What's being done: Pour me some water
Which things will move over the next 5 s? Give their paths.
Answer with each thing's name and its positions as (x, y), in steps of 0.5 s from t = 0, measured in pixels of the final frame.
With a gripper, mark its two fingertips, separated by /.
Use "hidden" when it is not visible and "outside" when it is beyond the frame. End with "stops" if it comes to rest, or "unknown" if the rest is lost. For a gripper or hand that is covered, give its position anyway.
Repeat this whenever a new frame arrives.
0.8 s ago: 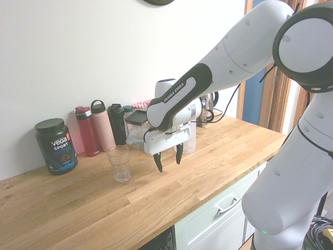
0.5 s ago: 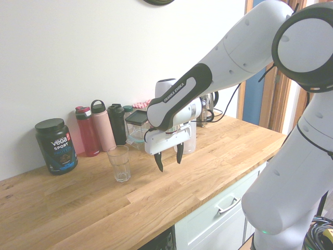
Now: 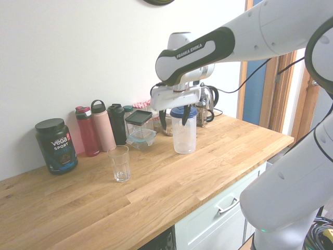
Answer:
clear pitcher with blue lid: (184, 130) (184, 130) (184, 130) (184, 130) (184, 130) (183, 130) (181, 120) (165, 119) (143, 126) (146, 130) (147, 132)
robot gripper: (165, 130)/(184, 126) (176, 127)/(194, 122) (185, 125)/(202, 121) (183, 130)/(197, 128) (185, 132)/(196, 129) (188, 132)/(194, 129) (187, 119)/(192, 118) (175, 114)/(179, 112) (155, 115)/(158, 114) (155, 117)/(157, 116) (154, 120)/(156, 119)

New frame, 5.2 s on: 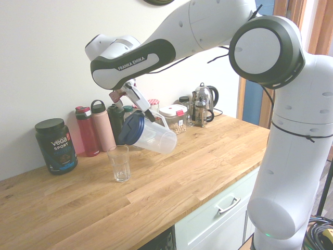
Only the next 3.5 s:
clear pitcher with blue lid: (147, 133) (143, 134) (139, 120) (153, 104) (178, 114) (191, 116) (196, 119) (197, 122)
robot gripper: (152, 122)/(155, 120) (148, 122)/(150, 120) (147, 107)/(149, 105) (166, 92)/(168, 90) (190, 106)/(192, 104) (201, 114)/(204, 113) (203, 120)/(209, 118) (203, 123)/(212, 120)

